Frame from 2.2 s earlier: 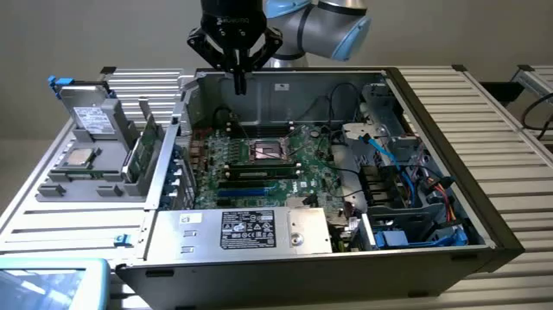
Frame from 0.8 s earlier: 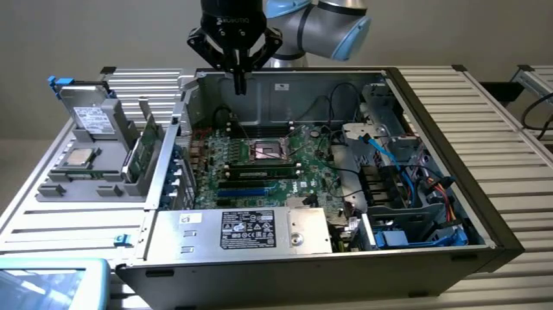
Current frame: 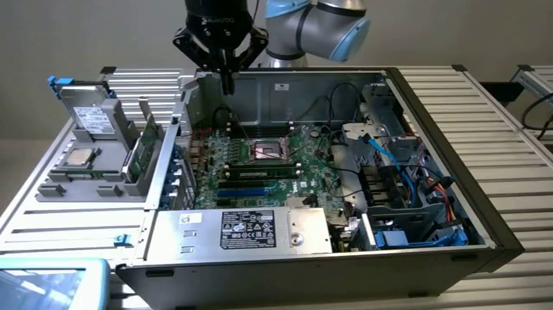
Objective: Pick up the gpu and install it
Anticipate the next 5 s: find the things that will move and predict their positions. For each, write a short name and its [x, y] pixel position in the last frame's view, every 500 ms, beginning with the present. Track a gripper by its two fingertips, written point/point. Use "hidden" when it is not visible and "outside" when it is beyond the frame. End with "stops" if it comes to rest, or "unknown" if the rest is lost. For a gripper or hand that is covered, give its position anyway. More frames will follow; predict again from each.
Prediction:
gripper: [229, 90]/[227, 90] [215, 90]/[214, 90] [201, 90]/[199, 90] [186, 90]/[185, 90] [172, 91]/[170, 91] [157, 92]/[156, 92] [143, 92]/[142, 92] [130, 93]/[128, 93] [119, 93]/[118, 93] [113, 92]/[112, 92] [112, 92]/[110, 92]

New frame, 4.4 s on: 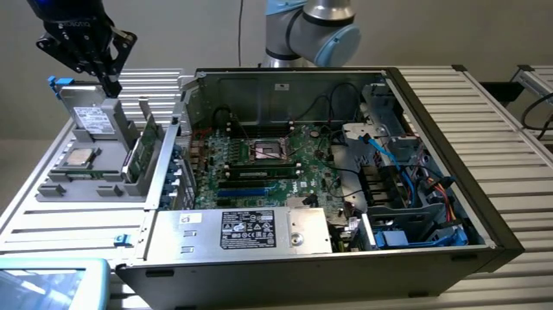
gripper: [115, 92]/[113, 92] [112, 92]/[110, 92] [112, 92]/[110, 92] [112, 92]/[110, 92] [116, 92]/[106, 92] [120, 92]/[101, 92] [121, 96]/[100, 95] [120, 100]/[99, 100] [122, 105]/[101, 105] [123, 109]/[103, 109] [126, 113]/[106, 113]

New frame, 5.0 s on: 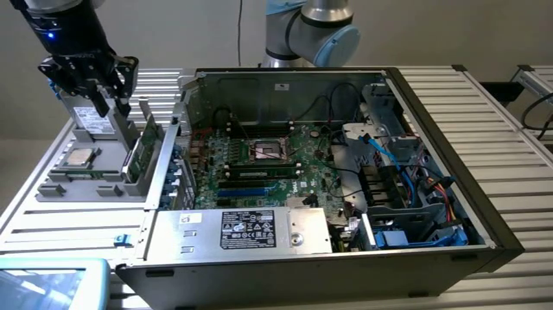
gripper: [126, 113]/[106, 113] [128, 116]/[108, 116] [130, 117]/[111, 117] [131, 120]/[112, 120] [131, 121]/[112, 121] [132, 125]/[113, 125] [134, 129]/[115, 129] [134, 132]/[115, 132] [134, 135]/[115, 135] [135, 139]/[116, 139] [137, 142]/[119, 142]

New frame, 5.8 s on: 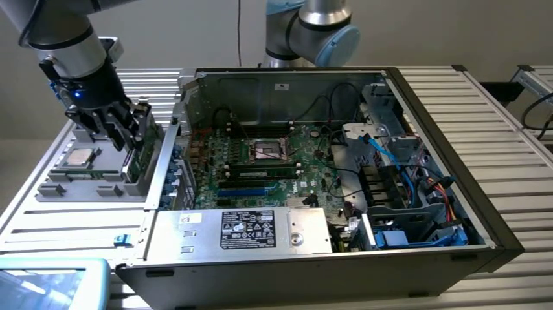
gripper: [140, 147]/[122, 146] [142, 150]/[124, 149] [143, 151]/[126, 150] [145, 152]/[127, 151] [145, 151]/[128, 150] [145, 151]/[128, 151] stops

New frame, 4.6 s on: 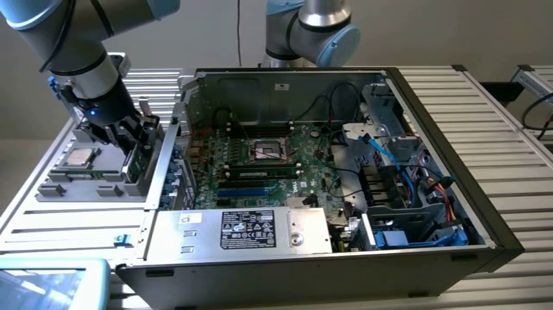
green graphics card: [141, 152] [141, 152] [141, 152] [142, 152] [142, 152] [141, 151] [140, 151] [140, 151] [140, 151] [137, 147] [133, 139]
gripper: [148, 154]/[131, 154] [148, 154]/[131, 153] [148, 154]/[132, 154] [145, 154]/[135, 154] [145, 154]/[136, 154] [144, 152]/[135, 152] [143, 152]/[134, 152] [143, 153]/[133, 152] [143, 153]/[133, 153] [141, 150]/[132, 149] [137, 142]/[128, 141]

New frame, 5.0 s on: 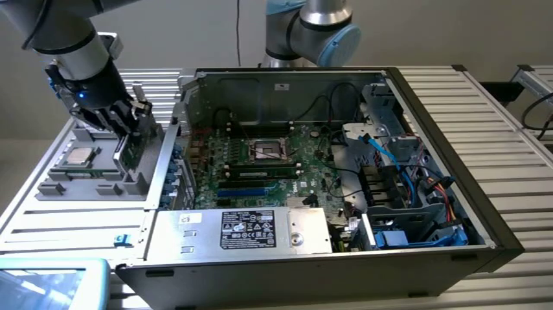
green graphics card: [133, 139] [129, 130] [125, 122] [122, 113] [120, 105] [117, 97] [116, 88] [124, 81] [133, 76] [144, 72] [157, 74]
gripper: [137, 142]/[128, 141] [133, 133]/[123, 133] [129, 124]/[119, 123] [125, 115]/[115, 115] [122, 108]/[112, 108] [121, 100]/[110, 99] [120, 89]/[109, 89] [127, 81]/[115, 80] [138, 74]/[125, 73] [149, 69]/[137, 69] [162, 69]/[149, 69]

